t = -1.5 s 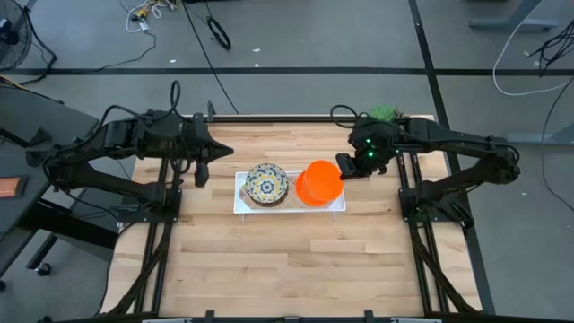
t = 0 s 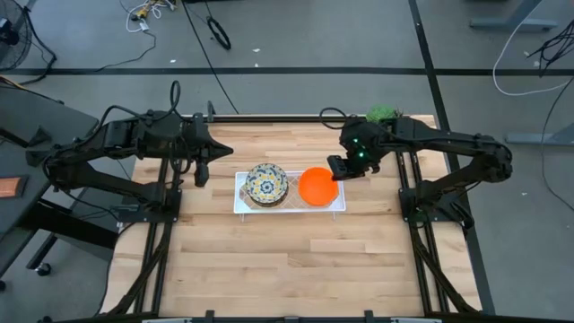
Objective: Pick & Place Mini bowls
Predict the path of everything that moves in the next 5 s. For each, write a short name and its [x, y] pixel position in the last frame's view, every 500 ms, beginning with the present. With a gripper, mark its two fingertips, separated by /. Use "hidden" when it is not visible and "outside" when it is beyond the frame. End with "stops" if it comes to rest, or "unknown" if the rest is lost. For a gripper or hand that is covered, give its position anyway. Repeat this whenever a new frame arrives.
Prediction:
robot's right gripper: [333, 180]/[339, 180] [319, 166]/[321, 165] [316, 164]/[316, 164] [327, 153]/[327, 153] [332, 152]/[332, 152] [335, 153]/[335, 153] [341, 158]/[341, 157] [357, 181]/[357, 180] [356, 190]/[356, 189] stops

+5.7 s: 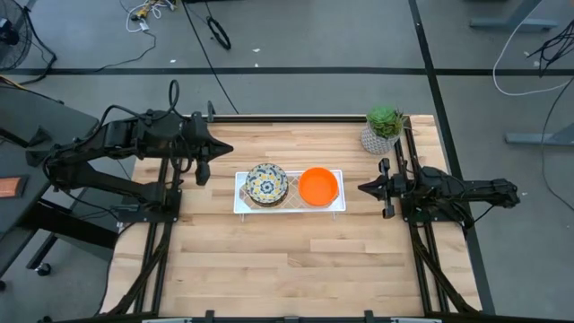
robot's left gripper: [233, 147]/[233, 148] [233, 147]/[233, 148] [250, 149]/[250, 150] [251, 177]/[250, 178] [220, 204]/[220, 205] [211, 220]/[211, 220] [215, 216]/[215, 217] [216, 214]/[215, 215] stops

